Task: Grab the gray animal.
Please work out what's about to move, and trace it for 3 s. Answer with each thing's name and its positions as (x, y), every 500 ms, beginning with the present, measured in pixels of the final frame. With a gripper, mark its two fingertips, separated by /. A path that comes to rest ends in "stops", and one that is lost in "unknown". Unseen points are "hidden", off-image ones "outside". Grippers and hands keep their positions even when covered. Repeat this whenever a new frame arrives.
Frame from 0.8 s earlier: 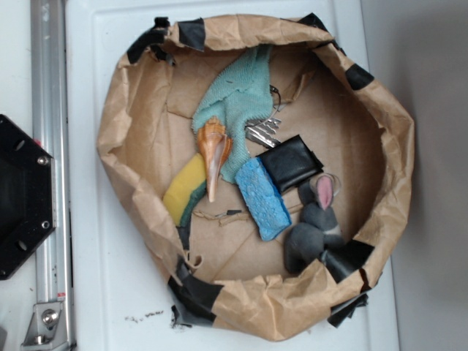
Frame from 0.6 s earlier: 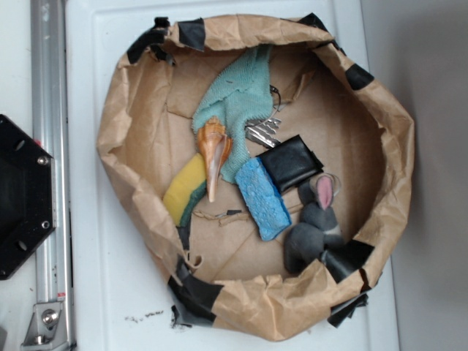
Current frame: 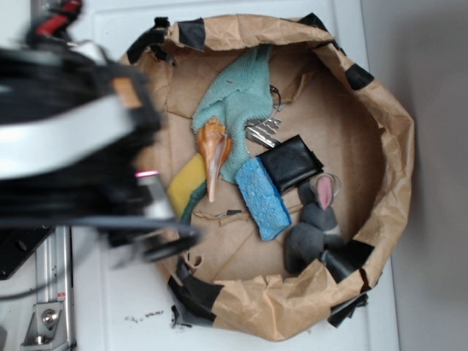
gray plush mouse: (313, 228) (313, 228) hidden hidden hidden hidden (311, 152)
black robot gripper: (152, 110)/(165, 214) (272, 130)/(292, 215) (286, 156)/(303, 225) (300, 182)/(315, 235) (314, 208)/(326, 245) (303, 162)/(313, 198) (284, 137)/(292, 176)

